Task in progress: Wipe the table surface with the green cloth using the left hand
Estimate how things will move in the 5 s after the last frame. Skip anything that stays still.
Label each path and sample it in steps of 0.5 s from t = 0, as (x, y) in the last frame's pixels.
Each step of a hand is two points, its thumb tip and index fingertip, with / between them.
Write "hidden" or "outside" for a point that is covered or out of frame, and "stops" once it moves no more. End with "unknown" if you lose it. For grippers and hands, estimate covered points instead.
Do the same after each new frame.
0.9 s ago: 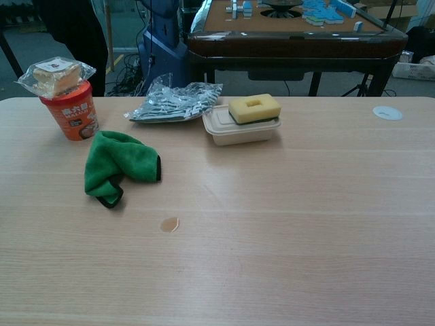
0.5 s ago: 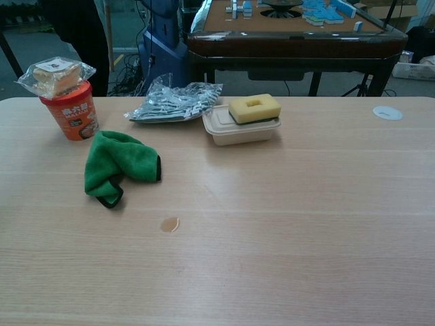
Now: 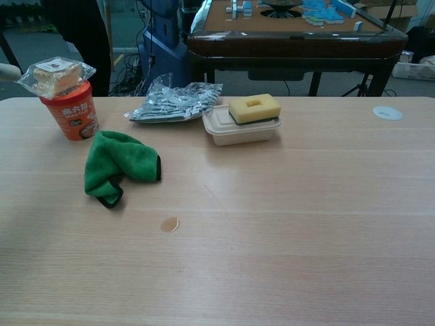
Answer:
green cloth: (118, 164) (118, 164) (118, 164) (118, 165) (117, 172) (123, 195) (145, 228) (154, 242) (136, 205) (130, 202) (147, 243)
five-fingered robot hand: (0, 152)/(21, 75) (59, 155)/(90, 96) (88, 160)/(115, 117) (102, 164)/(120, 136) (112, 169)/(116, 150) (126, 205)/(129, 184) (153, 249)/(158, 225) (163, 259)/(168, 235) (138, 206)/(140, 187) (138, 209)/(143, 190) (153, 263)/(163, 240)

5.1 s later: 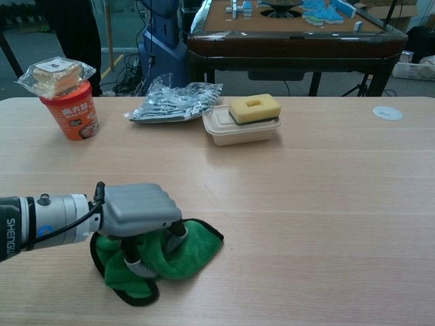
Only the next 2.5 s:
green cloth: (152, 253) (157, 224) (143, 162) (134, 148) (134, 160) (134, 160)
five-fingered robot hand: (156, 275)/(167, 251) (164, 217)/(168, 195) (147, 150)/(152, 126) (130, 129)/(141, 91) (93, 137)/(109, 78) (46, 143)/(65, 77)

